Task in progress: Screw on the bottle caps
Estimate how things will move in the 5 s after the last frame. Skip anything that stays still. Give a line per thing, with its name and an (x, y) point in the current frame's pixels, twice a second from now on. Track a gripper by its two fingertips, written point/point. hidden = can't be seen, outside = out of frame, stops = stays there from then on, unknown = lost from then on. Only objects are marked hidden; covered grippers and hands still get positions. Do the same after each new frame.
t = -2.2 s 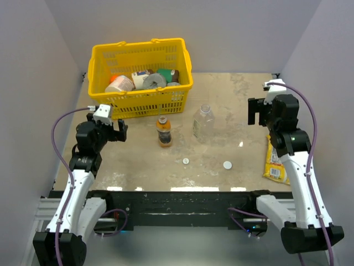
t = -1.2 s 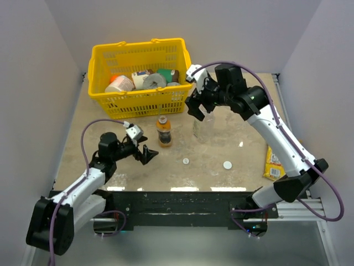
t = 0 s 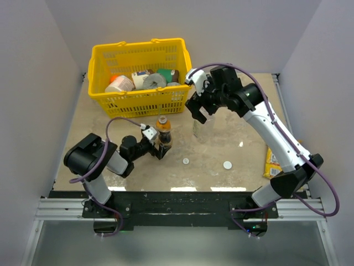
orange drink bottle: (164, 132) (166, 133) (166, 131) (167, 128) (156, 125) (142, 119) (133, 115) (132, 115) stops
robot's left gripper: (160, 133)/(171, 146) (163, 137)/(174, 149) (162, 135)/(175, 145) (166, 131)/(175, 138) (152, 122)/(162, 130) (140, 127)/(151, 134) (129, 124)/(141, 130) (129, 125)/(141, 131) (131, 127)/(142, 133) stops
robot's right gripper: (193, 116)/(205, 99) (196, 116)/(208, 98) (195, 116)/(207, 99) (194, 116)/(206, 99) (213, 131)/(214, 127) (190, 159)/(190, 156) (185, 167)/(183, 160) stops

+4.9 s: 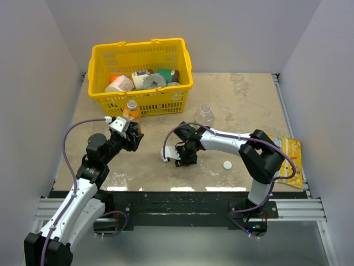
orange drink bottle: (133, 117) (138, 121) (146, 127) (149, 128) (150, 129) (150, 129) (150, 127) (147, 123) (143, 120) (143, 117) (143, 115)
small white cap: hidden hidden (184, 117) (175, 121) (168, 123) (164, 124) (163, 123) (161, 119) (158, 117) (161, 116) (162, 113)
robot's left gripper: (132, 127)/(143, 133) (134, 128)/(145, 135) (141, 128)/(148, 139) (143, 126)/(148, 139) (144, 124)/(149, 137) (143, 123)/(148, 136) (142, 123)/(148, 136) (138, 117)/(145, 130) (129, 114)/(138, 125) (124, 109)/(131, 119) (122, 106)/(129, 116)
robot's right gripper: (186, 166)/(184, 159) (187, 162)/(186, 157) (183, 120)/(184, 112) (175, 121)/(176, 113) (167, 125)/(167, 117) (165, 127)/(165, 119) (165, 127)/(165, 119) (161, 122)/(162, 115) (158, 120)/(161, 115) (161, 118)/(165, 115) (163, 115)/(165, 113)

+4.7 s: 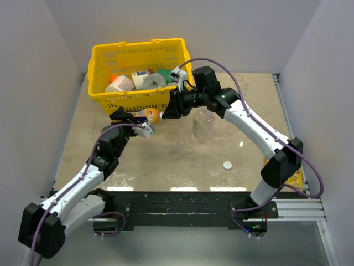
orange drink bottle: (143, 116) (144, 114) (152, 119) (156, 124) (158, 126) (157, 126) (154, 124) (148, 120) (146, 117) (153, 119) (161, 127)
small white cap: (162, 115) (162, 113) (169, 116) (173, 119) (174, 122) (173, 122) (169, 120) (165, 117) (166, 114) (171, 115) (177, 123)
robot's left gripper: (123, 107)/(130, 117) (124, 106)/(132, 116) (132, 112)/(140, 123) (147, 118)/(153, 130) (148, 120)/(154, 133) (147, 119)/(153, 132) (146, 118)/(151, 130) (131, 113)/(138, 123) (124, 108)/(132, 117) (131, 108)/(139, 119) (148, 123)/(153, 136)
robot's right gripper: (162, 117)/(165, 115) (161, 117)/(168, 112) (178, 120)/(182, 103) (181, 123)/(182, 104) (176, 129)/(173, 114) (174, 127)/(172, 118) (172, 127)/(171, 119) (163, 122)/(165, 115) (162, 114)/(164, 112) (181, 77)/(184, 72) (193, 130)/(192, 110)

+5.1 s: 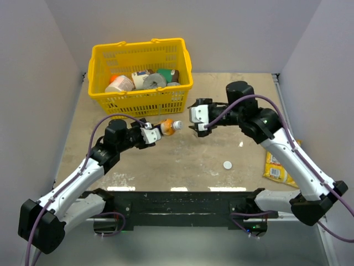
orange drink bottle: (162, 129) (162, 129) (156, 123) (149, 117) (145, 116) (145, 115) (152, 112) (193, 75) (235, 86) (241, 110) (239, 114)
small white cap: (178, 125) (176, 126) (172, 120) (166, 114) (164, 115) (166, 112) (171, 102) (211, 71) hidden hidden hidden
robot's left gripper: (149, 123)/(154, 135) (150, 123)/(155, 136) (148, 120)/(153, 133) (131, 109)/(138, 119) (124, 107)/(131, 116) (122, 107)/(127, 114) (134, 109)/(143, 125) (141, 119)/(150, 137) (146, 119)/(156, 138) (149, 122)/(158, 141) (150, 124)/(159, 143)
robot's right gripper: (189, 126)/(188, 108) (179, 130)/(176, 119) (177, 128)/(175, 120) (166, 118)/(167, 113) (164, 115)/(166, 115) (164, 119)/(165, 119) (168, 104)/(170, 101) (209, 68)/(213, 63) (249, 81)/(255, 77) (247, 108)/(251, 104) (243, 106)/(248, 103)

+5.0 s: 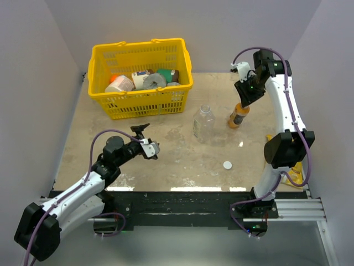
clear plastic bottle: (204, 124) (204, 124) (204, 124) (204, 124) (204, 124) (204, 124) (195, 125) (188, 127) (184, 128) (177, 133) (173, 138)
robot's left gripper: (150, 124)/(159, 143) (150, 124)/(159, 143) (150, 125)/(159, 143) (152, 128)/(161, 147) (152, 130)/(162, 148) (152, 130)/(162, 148) (167, 128)/(177, 146) (181, 123)/(191, 141) (178, 124)/(189, 138) (171, 131)/(181, 146) (165, 137)/(175, 152)
robot's right gripper: (244, 106)/(248, 103) (241, 107)/(250, 101) (241, 105)/(251, 99) (231, 100)/(242, 89) (199, 111)/(208, 98) (203, 112)/(207, 107) (199, 112)/(204, 106) (193, 114)/(197, 109) (190, 116)/(194, 112) (199, 111)/(207, 97) (230, 172)/(229, 159)

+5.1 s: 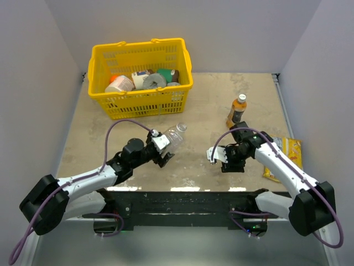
clear plastic bottle: (172, 139) (172, 139) (173, 137) (173, 136) (173, 137) (173, 143) (174, 143) (173, 142) (171, 141) (169, 139) (164, 137)
large white cap: hidden hidden hidden hidden hidden (208, 127) (191, 131) (189, 132) (186, 132) (183, 132) (178, 131)
robot's left gripper: (164, 139)/(174, 153) (163, 140)/(173, 154) (163, 138)/(173, 152) (163, 138)/(173, 151) (163, 138)/(173, 151) (164, 142)/(171, 158) (166, 139)/(172, 156) (167, 138)/(173, 155) (167, 139)/(172, 156) (166, 138)/(172, 155) (155, 128)/(162, 143)
robot's right gripper: (231, 171)/(228, 159) (229, 171)/(226, 158) (228, 171)/(225, 160) (228, 170)/(225, 160) (227, 168)/(225, 161) (209, 128)/(210, 119) (192, 135)/(193, 127) (190, 137)/(191, 129) (187, 139)/(187, 131) (187, 141)/(187, 133) (178, 135)/(181, 129)

